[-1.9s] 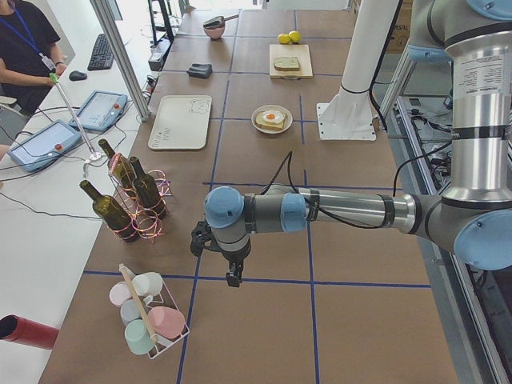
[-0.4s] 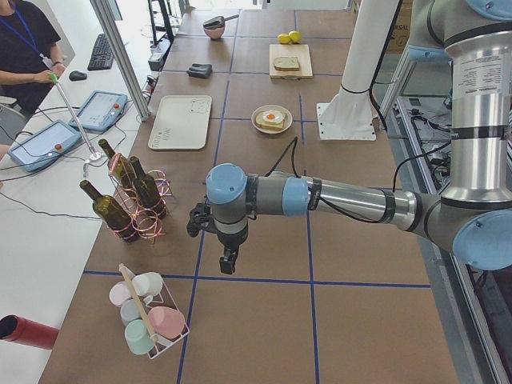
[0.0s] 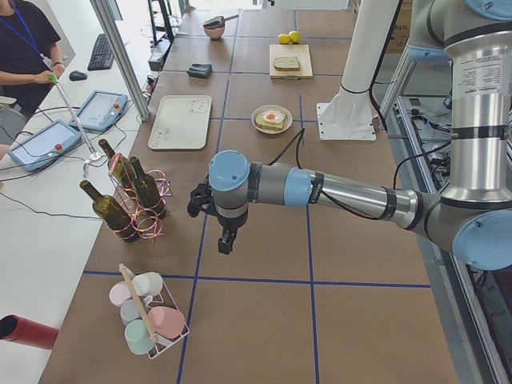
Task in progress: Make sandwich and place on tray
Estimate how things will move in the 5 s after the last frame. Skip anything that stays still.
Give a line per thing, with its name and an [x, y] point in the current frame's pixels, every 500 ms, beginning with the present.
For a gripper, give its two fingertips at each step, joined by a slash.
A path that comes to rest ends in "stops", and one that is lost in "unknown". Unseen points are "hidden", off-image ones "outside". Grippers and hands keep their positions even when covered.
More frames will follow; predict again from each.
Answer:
robot's left gripper: [229, 249]/[239, 222] [226, 234]/[238, 208] stops
robot's right gripper: [275, 10]/[272, 5] [275, 22]/[274, 19] [279, 41]/[279, 36] [284, 54]/[284, 49] [287, 61]/[286, 56] [287, 62]/[287, 58] stops

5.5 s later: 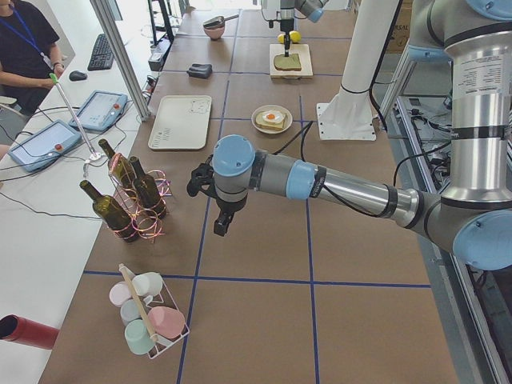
top bread slice: [287, 62] [278, 81] [271, 100] [271, 112] stops
robot's left gripper: [224, 230]/[237, 205] [224, 230]/[237, 204] [224, 230]/[237, 204] [224, 229]/[237, 204] [224, 229]/[237, 203] [223, 228]/[236, 203] [224, 208]/[236, 184] [245, 167]/[251, 145] [266, 134]/[267, 116] [274, 135]/[274, 125] [272, 138]/[272, 130]
robot's right gripper: [285, 63]/[285, 63] [274, 82]/[275, 82] [272, 104]/[273, 104] [274, 110]/[275, 110] [275, 111]/[275, 110] [273, 109]/[277, 107] [266, 86]/[272, 84] [264, 60]/[268, 58] [266, 45]/[269, 43] stops

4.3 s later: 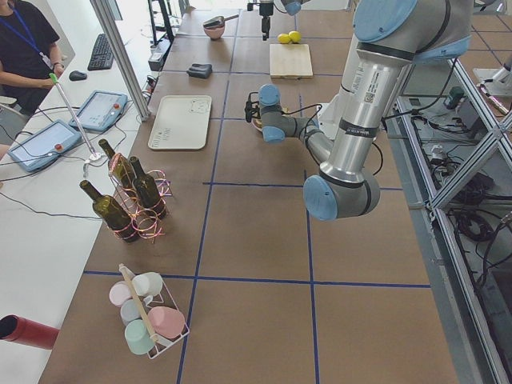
top bread slice: [272, 115] [272, 115] [272, 115] [272, 115] [272, 115] [259, 113] [236, 108] [213, 105] [191, 114] [182, 114] [178, 114]
round white plate: [272, 119] [272, 119] [272, 119] [272, 119] [272, 119] [259, 117] [235, 112] [212, 109] [190, 119] [181, 119] [178, 118]
bread slice with fried egg: [271, 119] [271, 119] [271, 119] [271, 119] [271, 119] [258, 117] [235, 112] [212, 109] [190, 118] [181, 118] [178, 118]
robot's left gripper: [272, 132]/[273, 121] [274, 137]/[274, 129] [272, 137]/[271, 129] [273, 137]/[273, 131] [273, 134]/[273, 133] [271, 127]/[271, 126] [253, 119]/[252, 118] [221, 120]/[221, 119] [200, 130]/[200, 130] [192, 132]/[192, 131] [188, 130]/[187, 130]

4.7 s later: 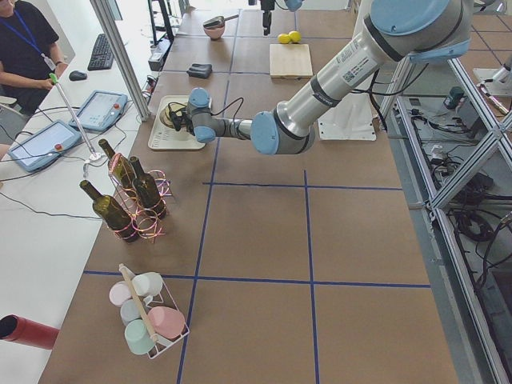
robot's left gripper: [190, 131]/[189, 130] [188, 130]/[187, 129] [189, 130]/[187, 125] [198, 139]/[195, 121] [208, 155]/[214, 138] [204, 198]/[219, 181] [195, 239]/[212, 219] [219, 260]/[232, 234] [224, 263]/[236, 237] [224, 266]/[235, 238] [224, 268]/[234, 239]
robot's right gripper: [268, 39]/[270, 38] [268, 39]/[271, 38] [269, 40]/[271, 38] [267, 36]/[270, 34] [271, 29]/[273, 24] [272, 12]/[270, 5] [275, 8]/[273, 1] [277, 8]/[274, 1] [276, 8]/[274, 2] [274, 9]/[272, 3] [270, 10]/[268, 4]

